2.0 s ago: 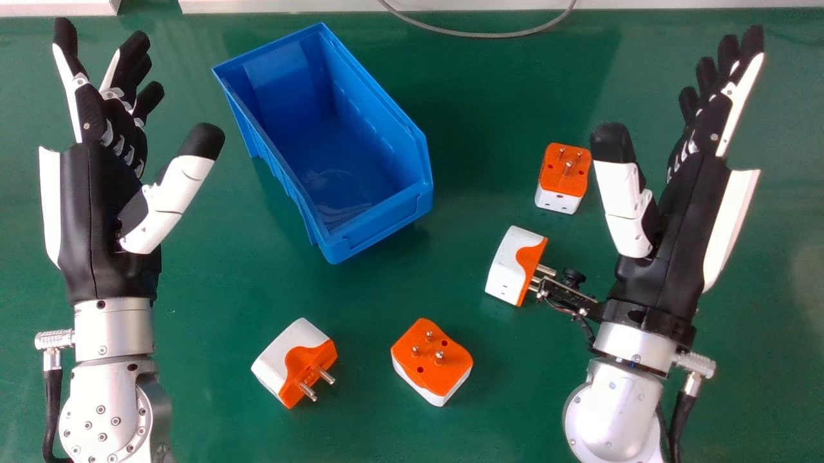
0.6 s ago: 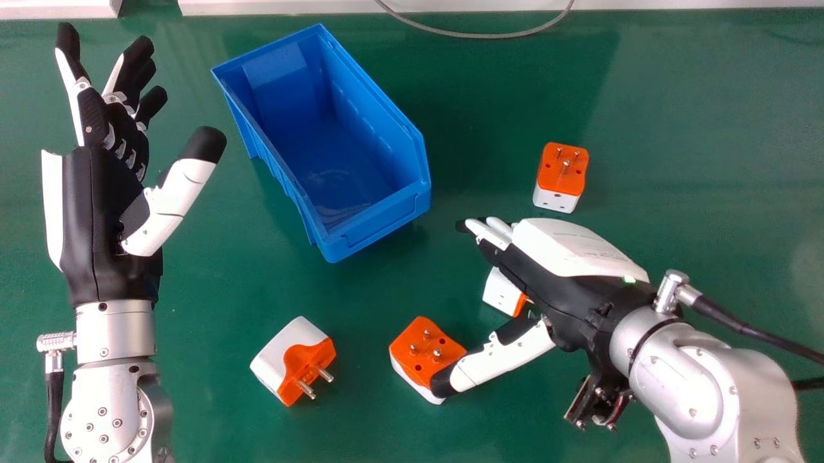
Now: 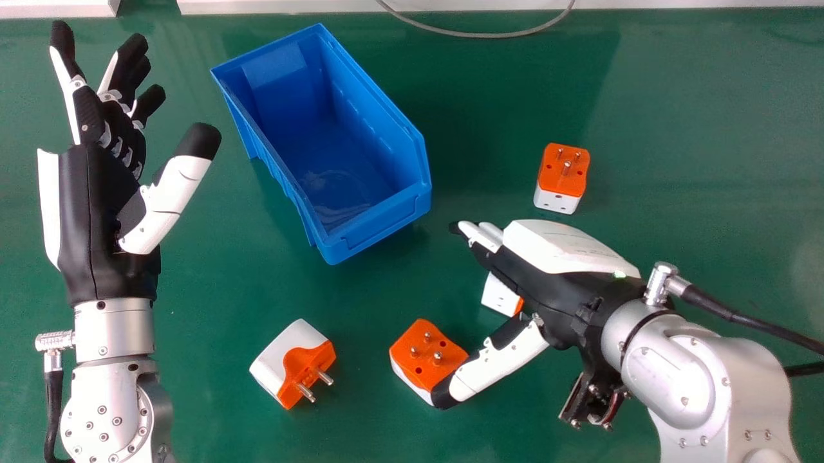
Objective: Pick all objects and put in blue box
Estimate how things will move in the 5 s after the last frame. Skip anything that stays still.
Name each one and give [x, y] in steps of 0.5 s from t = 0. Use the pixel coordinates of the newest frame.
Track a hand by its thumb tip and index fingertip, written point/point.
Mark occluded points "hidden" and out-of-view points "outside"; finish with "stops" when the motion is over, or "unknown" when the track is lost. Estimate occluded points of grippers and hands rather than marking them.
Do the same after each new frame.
white and orange plug adapter: [511, 280] [511, 280] [511, 280] [511, 280] [511, 280] [511, 289] [507, 284] [484, 219] [462, 154] [382, 123] [362, 132]
right robot hand: [436, 399]/[453, 228] [450, 398]/[460, 229] [494, 378]/[499, 210] [505, 374]/[481, 218] [487, 359]/[457, 216] [478, 345]/[462, 241] [466, 323]/[465, 252] [435, 264]/[436, 181] [404, 206]/[407, 111] [337, 171]/[330, 89] [328, 177]/[309, 103]

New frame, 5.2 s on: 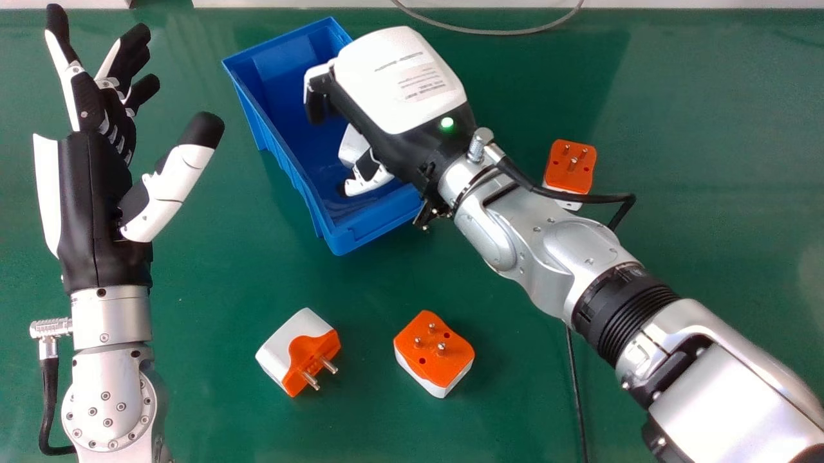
white and orange plug adapter: [369, 147] [341, 149] [318, 152] stops
white and orange plug adapter: [431, 361] [431, 361] [431, 361] [431, 361] [431, 361] [434, 364] [438, 371] [416, 356] [395, 344] [379, 337] [379, 337]
right robot hand: [340, 190]/[315, 118] [331, 208]/[299, 53] [340, 256]/[308, 40] [396, 399]/[396, 211] [382, 423]/[389, 264] [396, 411]/[387, 280] [410, 401]/[395, 316] [381, 370]/[375, 287] [372, 295]/[374, 212] [373, 215]/[379, 130] [374, 257]/[369, 167]

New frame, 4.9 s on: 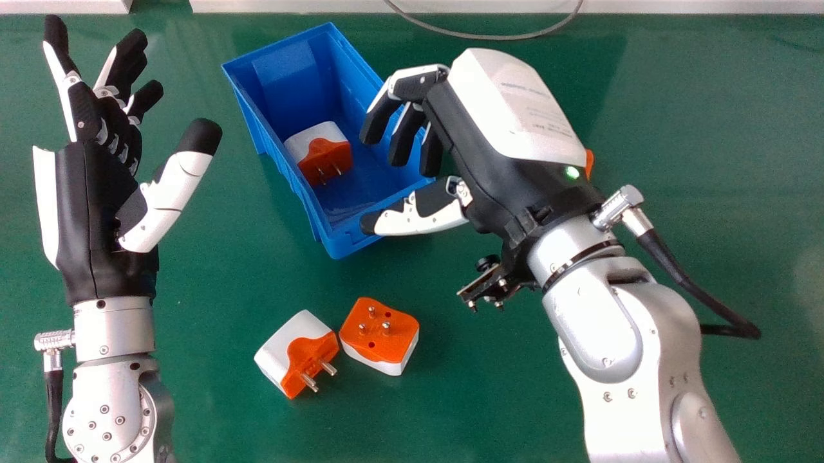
white and orange plug adapter: [379, 337] [379, 337] [379, 337] [379, 337] [373, 334] [373, 340] [389, 338] [395, 295] [401, 251] [392, 208] [374, 165]
right robot hand: [364, 224]/[367, 139] [412, 392]/[380, 282] [391, 404]/[372, 228] [377, 423]/[362, 260] [375, 400]/[350, 278] [352, 391]/[335, 301] [347, 369]/[335, 290] [351, 322]/[346, 243] [355, 276]/[357, 196] [348, 233]/[349, 154] [333, 192]/[328, 115]

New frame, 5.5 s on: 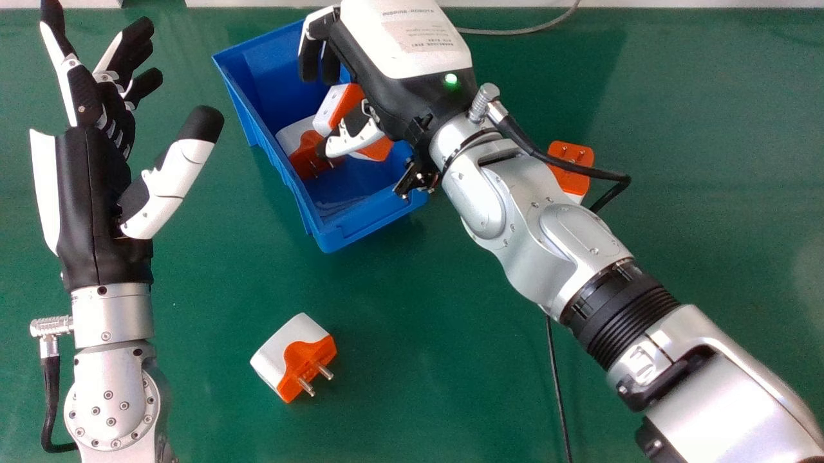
white and orange plug adapter: [309, 149] [305, 143] [301, 136] stops
white and orange plug adapter: [355, 122] [349, 146] [343, 169] [341, 174] [341, 174] [341, 174] [341, 174] [341, 174] [341, 174] [341, 172] [343, 163]
white and orange plug adapter: [563, 177] [563, 177] [563, 177] [555, 179] [546, 181] [533, 173] [513, 150] [480, 127] [394, 106] [345, 132] [344, 165]
right robot hand: [318, 150]/[306, 76] [381, 151]/[392, 41] [444, 152]/[479, 7] [476, 185]/[502, 45] [500, 227]/[510, 102] [505, 235]/[508, 127] [483, 194]/[489, 105] [448, 158]/[455, 82] [362, 145]/[363, 54] [316, 168]/[310, 84] [303, 196]/[292, 48]

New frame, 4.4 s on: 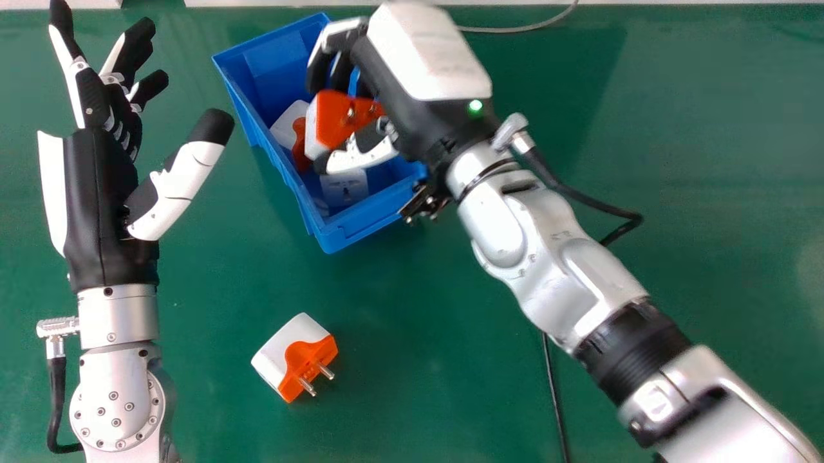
white and orange plug adapter: [341, 174] [342, 165] [344, 156] stops
white and orange plug adapter: [345, 127] [344, 160] [343, 194] [342, 198] [342, 198] [342, 198] [342, 198] hidden hidden hidden [342, 198]
white and orange plug adapter: [295, 360] [295, 360] [295, 360] [295, 360] [295, 360] [295, 360] [293, 350] [289, 329] [286, 306] [315, 240] [344, 173]
right robot hand: [318, 165]/[313, 89] [305, 192]/[294, 53] [291, 220]/[275, 18] [291, 299]/[258, 90] [289, 444]/[227, 283] [308, 449]/[248, 327] [309, 418]/[251, 325] [285, 385]/[234, 295] [264, 347]/[222, 261] [291, 246]/[269, 164] [317, 146]/[317, 67]

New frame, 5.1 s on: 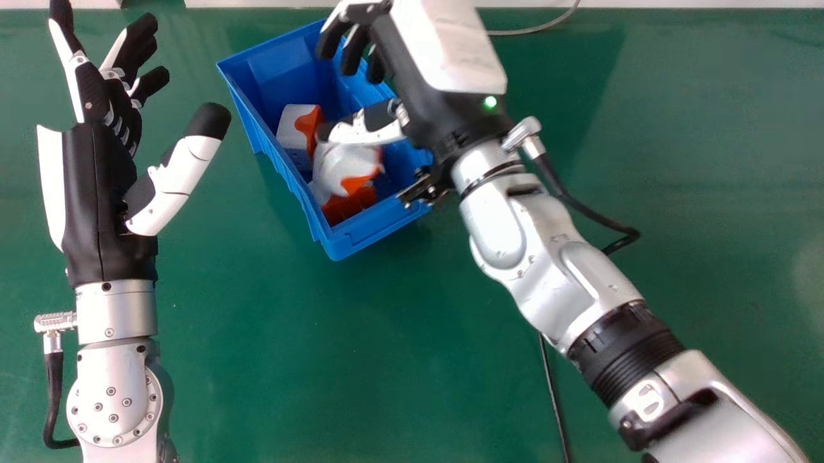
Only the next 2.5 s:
white and orange plug adapter: [348, 165] [341, 169] [334, 173] stops
left robot hand: [218, 111]/[162, 73] [217, 118]/[163, 78] [217, 125]/[164, 83] [217, 129]/[163, 86] [217, 131]/[160, 88] [218, 134]/[157, 90]
right robot hand: [321, 132]/[323, 54] [377, 119]/[417, 59] [434, 105]/[510, 64] [488, 107]/[565, 82] [539, 120]/[594, 110] [590, 134]/[623, 138]

